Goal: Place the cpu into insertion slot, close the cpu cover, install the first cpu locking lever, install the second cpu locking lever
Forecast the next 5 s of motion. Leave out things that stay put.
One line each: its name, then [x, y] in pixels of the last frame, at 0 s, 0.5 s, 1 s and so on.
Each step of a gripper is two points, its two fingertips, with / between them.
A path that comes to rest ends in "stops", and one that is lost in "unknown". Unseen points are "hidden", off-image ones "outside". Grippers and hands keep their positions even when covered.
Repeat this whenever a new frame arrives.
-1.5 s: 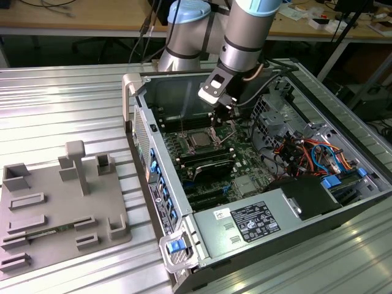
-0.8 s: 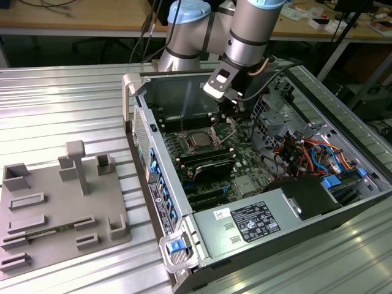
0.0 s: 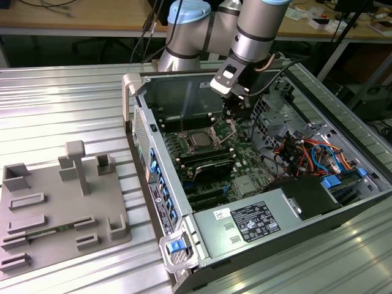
metal CPU socket cover: [223, 129] [223, 129] [223, 129] [223, 129] [223, 129] [223, 129] [222, 129] [221, 129] [219, 128] [216, 128] [213, 129]
gripper: [227, 115]/[227, 115] [236, 113]/[235, 113] [241, 112]/[241, 112] [242, 115]/[242, 115] [240, 118]/[240, 118] [238, 119]/[238, 119] [235, 120]/[235, 120] [231, 121]/[231, 121] [229, 121]/[229, 121] [226, 122]/[226, 122] [224, 123]/[224, 122]

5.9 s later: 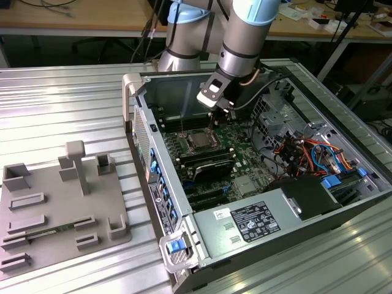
metal CPU socket cover: [208, 129] [206, 130] [204, 132] [202, 133] [201, 134] [200, 136] [200, 138] stops
gripper: [217, 124]/[217, 124] [213, 126]/[213, 126] [209, 127]/[209, 127] [205, 128]/[204, 128] [200, 130]/[200, 129] [196, 131]/[196, 131] [195, 134]/[195, 134] stops

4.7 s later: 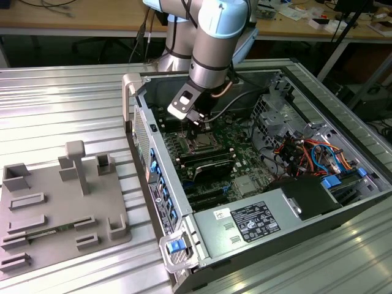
gripper: [194, 134]/[194, 134] [194, 135]/[193, 135] [194, 135]/[194, 134] [195, 134]/[195, 134] [200, 133]/[200, 133] [201, 132]/[201, 132] [201, 132]/[201, 132] stops

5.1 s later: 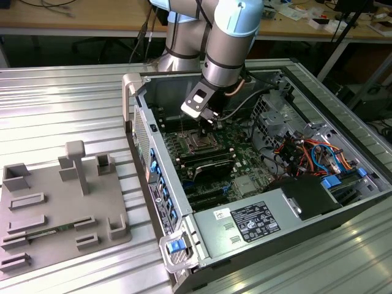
gripper: [204, 133]/[204, 133] [204, 133]/[204, 133] [203, 133]/[203, 133] [204, 129]/[204, 129] [205, 126]/[205, 125] stops

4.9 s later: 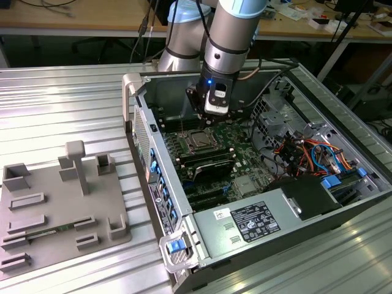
gripper: [205, 125]/[205, 125] [205, 125]/[205, 124] [205, 124]/[205, 124] [201, 125]/[201, 125] [196, 126]/[196, 126] [195, 126]/[195, 126] [195, 125]/[194, 125] [194, 125]/[194, 125] [191, 125]/[191, 125] [189, 126]/[188, 126] [188, 126]/[187, 126]

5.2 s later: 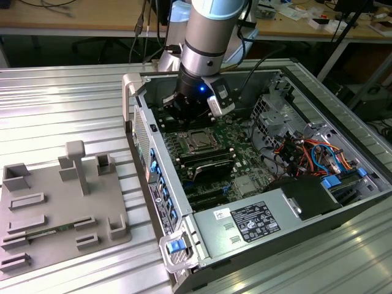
thin metal CPU locking lever: [182, 123] [182, 123] [182, 123] [182, 123] [182, 123] [182, 123] [187, 124] [192, 124] stops
gripper: [187, 126]/[186, 126] [184, 127]/[184, 127] [180, 127]/[180, 127] [178, 127]/[178, 127] [177, 125]/[177, 126] [177, 124]/[177, 124] [183, 120]/[183, 120] [189, 118]/[189, 118] stops

